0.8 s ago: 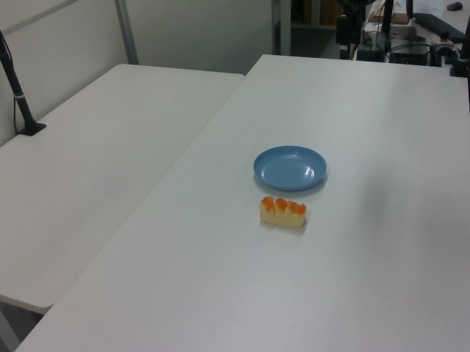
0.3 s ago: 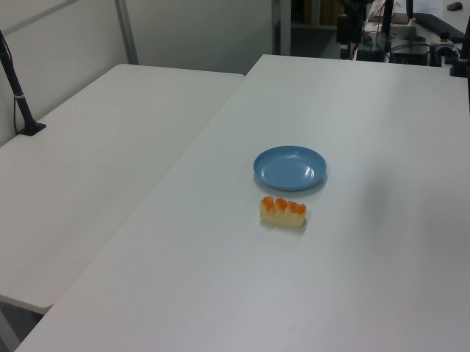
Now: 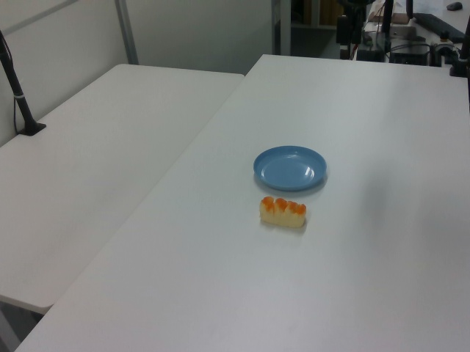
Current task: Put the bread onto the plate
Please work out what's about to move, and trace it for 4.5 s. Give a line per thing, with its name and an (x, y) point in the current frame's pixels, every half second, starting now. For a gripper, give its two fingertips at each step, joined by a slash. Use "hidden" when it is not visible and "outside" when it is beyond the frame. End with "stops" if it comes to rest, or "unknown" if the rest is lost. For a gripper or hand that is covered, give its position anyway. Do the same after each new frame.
yellow bread with orange top: (283, 212) (283, 212) (283, 212) (283, 212) (281, 213) (279, 184) (286, 158) (289, 163) stops
gripper: (357, 45)/(346, 59) (339, 66)/(326, 80) (300, 143)/(284, 162) (290, 194)/(277, 217) (287, 212)/(280, 226) (281, 191)/(277, 198) (289, 156)/(287, 162) (292, 162)/(290, 172) (290, 145)/(284, 164) (318, 83)/(310, 101)

